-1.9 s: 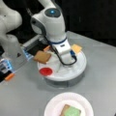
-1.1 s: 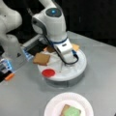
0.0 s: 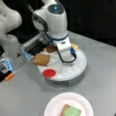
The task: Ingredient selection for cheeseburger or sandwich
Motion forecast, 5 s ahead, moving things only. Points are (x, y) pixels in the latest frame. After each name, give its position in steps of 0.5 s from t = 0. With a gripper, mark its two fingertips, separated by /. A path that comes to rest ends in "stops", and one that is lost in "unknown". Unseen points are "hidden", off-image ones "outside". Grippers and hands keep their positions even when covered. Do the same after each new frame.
gripper: (64, 62)/(60, 52) (65, 57)/(61, 48) (67, 54)/(64, 45) (63, 56)/(65, 45) (60, 60)/(65, 48) (53, 61)/(60, 46) (45, 63)/(54, 48) (38, 69)/(48, 54) (37, 75)/(46, 60) (38, 78)/(45, 64) (40, 77)/(46, 63)

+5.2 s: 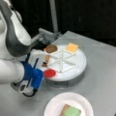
gripper: (40, 78)/(46, 64) (41, 80)/(46, 65) (42, 79)/(46, 65) (42, 79)/(45, 65) (43, 79)/(46, 65) (44, 79)/(48, 65) (46, 78)/(49, 64) (46, 78)/(49, 65) (46, 77)/(49, 66) (47, 74)/(48, 72) (47, 74)/(47, 73)

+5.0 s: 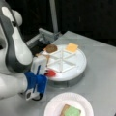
red tomato slice: (49, 73) (52, 77) (54, 81) (58, 86) (65, 93) hidden hidden hidden hidden hidden hidden
gripper: (47, 74)/(47, 73) (45, 75)/(45, 74) (48, 77)/(49, 76) (53, 86)/(54, 84) (63, 93)/(63, 91) (64, 99)/(65, 98) (66, 104)/(67, 103) (69, 107)/(69, 105) (69, 110)/(70, 109) (69, 111)/(70, 109) (69, 111)/(69, 110)

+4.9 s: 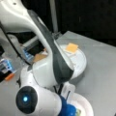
gripper: (69, 111)/(69, 110) (69, 111)/(69, 110) (70, 110)/(70, 108) (70, 109)/(70, 108) (68, 110)/(69, 109) (68, 111)/(69, 109) (70, 110)/(70, 109) (70, 110)/(70, 109) (69, 111)/(69, 110) (69, 112)/(69, 109) outside/(71, 103)

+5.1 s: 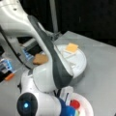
gripper: outside/(71, 103) outside/(69, 101) (60, 110)/(66, 91) (58, 97)/(65, 80) (56, 76)/(63, 61) (54, 64)/(62, 52) (54, 59)/(62, 49) (56, 58)/(64, 48) (56, 60)/(63, 51) (56, 61)/(64, 52) (56, 62)/(64, 53)

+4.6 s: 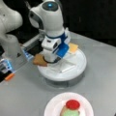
brown bread slice: (42, 60) (42, 60) (42, 60) (42, 60) (42, 60) (41, 61) (41, 61) (41, 63) (42, 65) (43, 68) (44, 69)
brown burger patty: hidden hidden hidden hidden hidden hidden (50, 50) (49, 50) (46, 52) (44, 54) (43, 56)
yellow cheese slice: (72, 48) (72, 48) (72, 48) (72, 48) (72, 48) (71, 48) (71, 47) (70, 47) (66, 46) hidden hidden
gripper: (56, 61)/(64, 52) (56, 62)/(64, 53) (57, 63)/(65, 54) (58, 64)/(65, 55) (58, 64)/(65, 55) (59, 65)/(65, 55) (59, 65)/(64, 55) (60, 65)/(63, 55) (62, 66)/(62, 56) (64, 67)/(62, 57) (65, 66)/(61, 57)

